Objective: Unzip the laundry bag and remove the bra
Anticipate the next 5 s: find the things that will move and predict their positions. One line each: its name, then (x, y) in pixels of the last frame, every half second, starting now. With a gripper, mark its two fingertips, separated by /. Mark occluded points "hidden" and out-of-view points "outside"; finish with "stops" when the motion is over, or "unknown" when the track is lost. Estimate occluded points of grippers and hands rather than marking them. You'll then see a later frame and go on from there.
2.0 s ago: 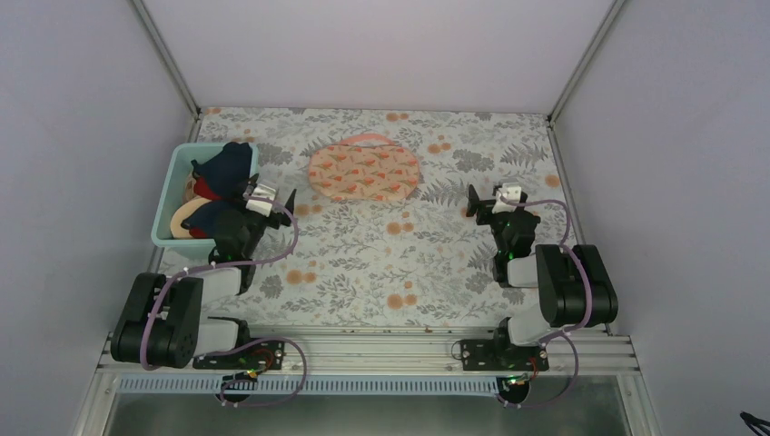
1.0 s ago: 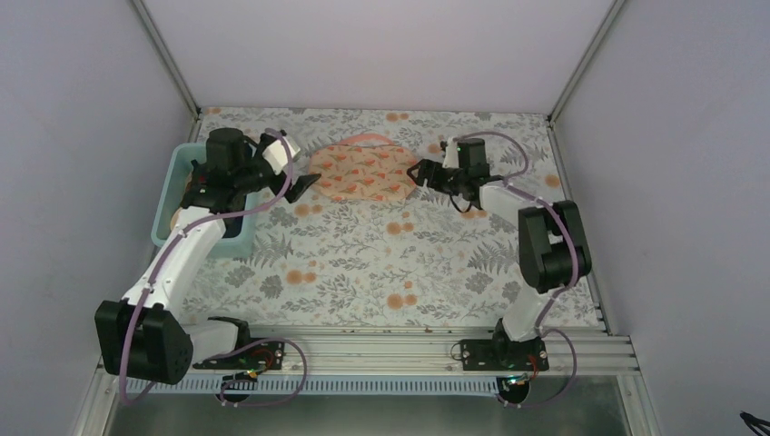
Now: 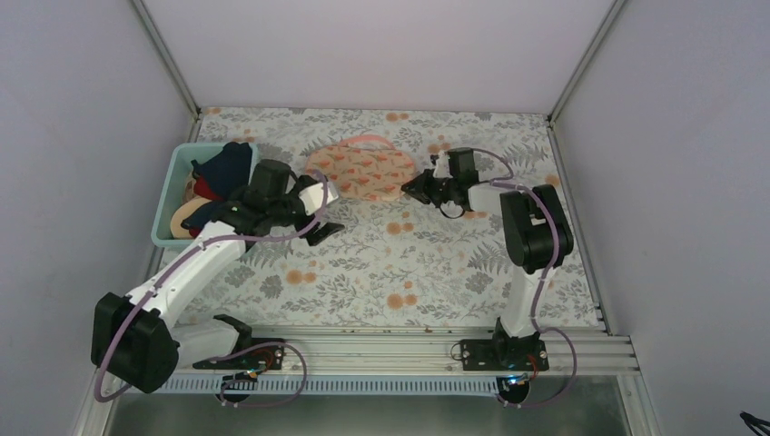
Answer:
peach patterned laundry bag: (360, 172) (338, 202) (338, 208) (343, 217) (346, 218) (345, 218) (345, 217) (345, 217) (344, 217) (342, 217) (342, 210)
robot's left gripper: (327, 191)/(343, 227) (342, 205)/(350, 234) (349, 221)/(350, 222) (350, 225)/(351, 226) (350, 225)/(350, 226) (350, 225)/(350, 226) (351, 225)/(351, 226) (351, 225)/(351, 226) (351, 225)/(351, 226) (344, 217)/(345, 219) (339, 191)/(347, 229)
robot's right gripper: (402, 189)/(402, 189) (382, 213)/(383, 213) (379, 212)/(382, 215) (378, 221)/(390, 214) (379, 242)/(389, 234) (369, 236)/(378, 229) (377, 232)/(384, 228) (382, 230)/(383, 229) (394, 223)/(395, 223) (397, 222)/(398, 221) (369, 243)/(369, 243)

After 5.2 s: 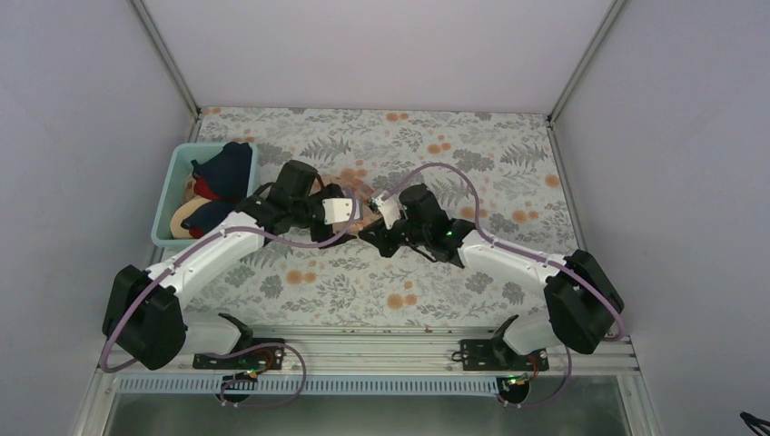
peach patterned laundry bag: (342, 207) (343, 206) (349, 205) (355, 204) (360, 205) (360, 207) (360, 206) (362, 205) (368, 218) (373, 229) (374, 230)
robot's left gripper: (351, 202)/(355, 237) (352, 224)/(352, 227) (352, 225)/(352, 226) (346, 221)/(347, 224) (339, 215)/(340, 248) (346, 230)/(346, 236) (345, 233)/(345, 234) (346, 230)/(346, 231) (326, 218)/(327, 230) (344, 216)/(344, 252) (344, 232)/(344, 233)
robot's right gripper: (360, 236)/(360, 235) (357, 234)/(358, 234) (381, 225)/(381, 225) (392, 223)/(393, 223) (361, 247)/(362, 247) (349, 244)/(350, 244) (359, 237)/(359, 237) (384, 229)/(384, 229) (374, 244)/(374, 243) (350, 240)/(350, 240) (348, 241)/(349, 241)

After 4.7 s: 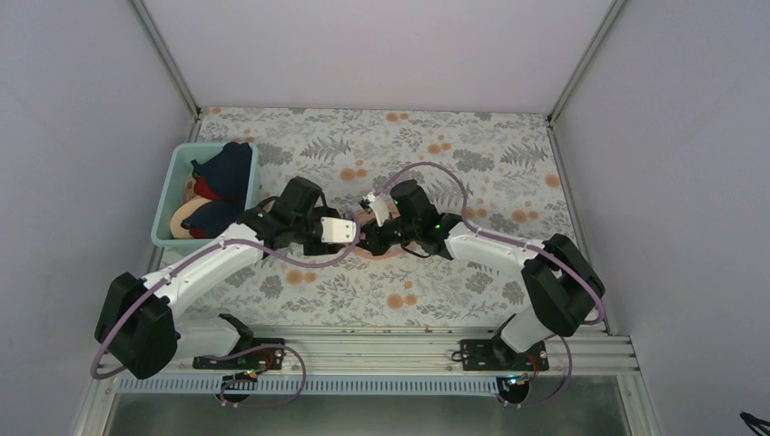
peach patterned laundry bag: (374, 230) (374, 230) (372, 227) (363, 228) (353, 233) (351, 234) (350, 233) (347, 231) (340, 231) (338, 228) (338, 224)
robot's left gripper: (343, 223)/(343, 245) (343, 233)/(343, 234) (342, 234)/(342, 235) (327, 218)/(328, 229) (344, 212)/(345, 251) (348, 231)/(349, 234) (345, 233)/(345, 234) (335, 222)/(335, 223) (345, 208)/(347, 249) (354, 234)/(354, 238) (352, 233)/(352, 234)
robot's right gripper: (348, 241)/(348, 241) (350, 241)/(351, 240) (378, 235)/(378, 235) (383, 235)/(383, 235) (359, 239)/(359, 239) (355, 237)/(355, 237) (371, 234)/(371, 234) (386, 231)/(387, 231) (369, 243)/(370, 243) (358, 241)/(358, 240) (369, 235)/(370, 235)

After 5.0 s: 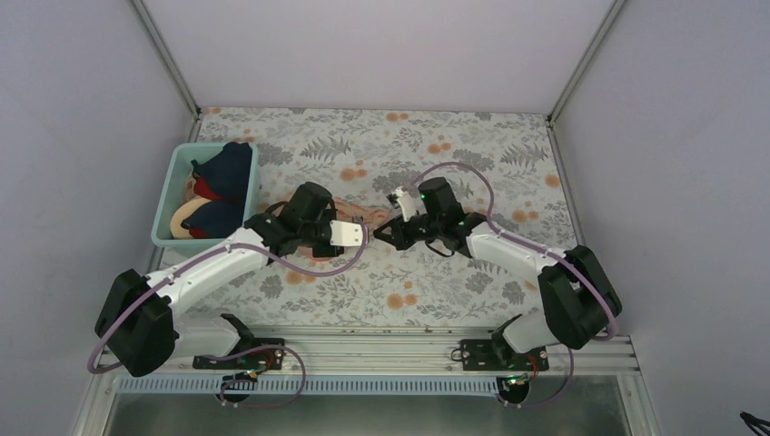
peach patterned laundry bag: (338, 224) (342, 207) (349, 202) (350, 204) (350, 204) (357, 202) (359, 202) (355, 210) (351, 219) stops
robot's left gripper: (351, 234)/(351, 235) (341, 225)/(342, 227) (334, 214)/(334, 253) (346, 230)/(346, 243) (346, 235)/(346, 237) (345, 232)/(345, 233) (341, 230)/(341, 231) (337, 253)/(337, 254) (356, 253)/(350, 288) (275, 155)/(306, 175) (225, 159)/(263, 161)
robot's right gripper: (375, 234)/(376, 233) (385, 232)/(386, 232) (363, 246)/(363, 246) (354, 245)/(354, 245) (358, 243)/(358, 243) (385, 235)/(386, 235) (389, 234)/(389, 234) (384, 243)/(401, 236) (386, 223)/(409, 216) (361, 213)/(393, 204) (301, 245)/(332, 224)

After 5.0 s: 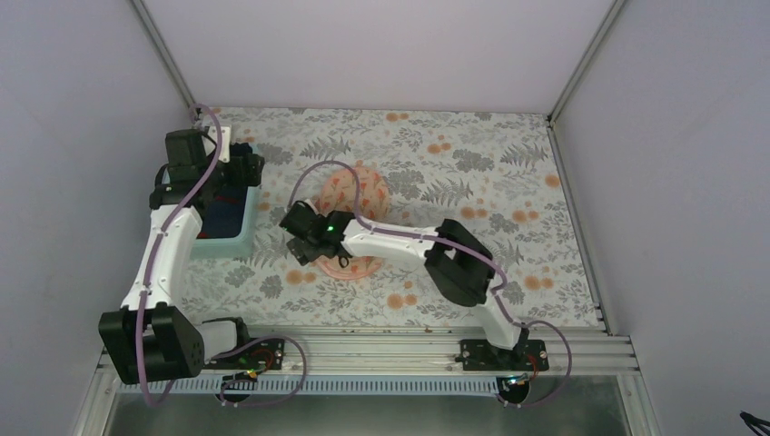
peach patterned laundry bag: (353, 223) (353, 223) (354, 223) (356, 221) (355, 220) (337, 225) (341, 222) (349, 226) (366, 233) stops
orange bra: hidden hidden hidden hidden hidden (342, 225) (348, 226) (352, 228) (359, 233) stops
robot's left gripper: (225, 158)/(263, 160) (228, 159)/(266, 162) (230, 158)/(267, 161) (231, 158)/(268, 161) (234, 158)/(270, 162) (268, 183)/(297, 189) (302, 216)/(326, 221) (300, 224)/(325, 228) (296, 223)/(323, 227) (296, 218)/(323, 223) (303, 213)/(329, 220)
robot's right gripper: (301, 245)/(332, 224) (317, 243)/(345, 221) (317, 237)/(346, 214) (329, 238)/(346, 224) (341, 231)/(342, 230) (356, 200)/(357, 199) (374, 217)/(374, 217) (392, 234)/(403, 237) (419, 247)/(430, 254) (389, 232)/(414, 234) (382, 237)/(404, 238)

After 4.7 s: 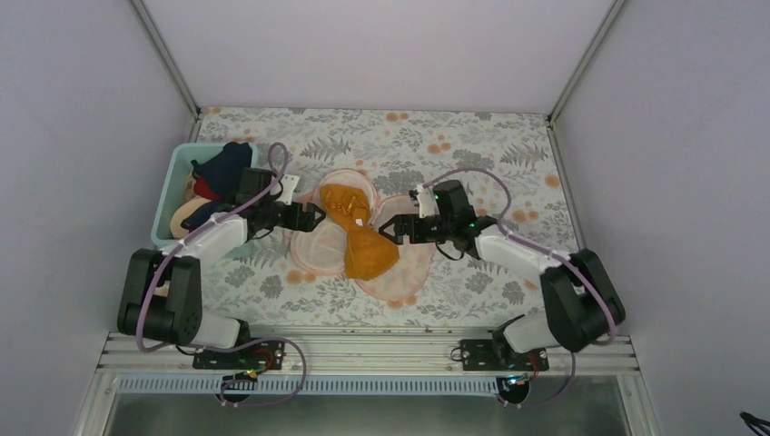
robot's left gripper: (298, 209)/(325, 215) (305, 218)/(330, 225) (307, 219)/(331, 225) (307, 219)/(332, 226) (315, 203)/(333, 206) (331, 208)/(331, 208) (350, 198)/(350, 198) (355, 199)/(356, 200) (346, 178)/(363, 200) (386, 247)/(387, 279) (375, 245)/(374, 273)
robot's right gripper: (380, 231)/(404, 230) (379, 242)/(398, 243) (368, 252)/(380, 250) (350, 251)/(362, 246) (351, 233)/(368, 227) (361, 226)/(378, 220) (379, 199)/(394, 178) (366, 209)/(375, 184) (383, 194)/(383, 194) (410, 206)/(411, 206) (411, 209)/(412, 209)

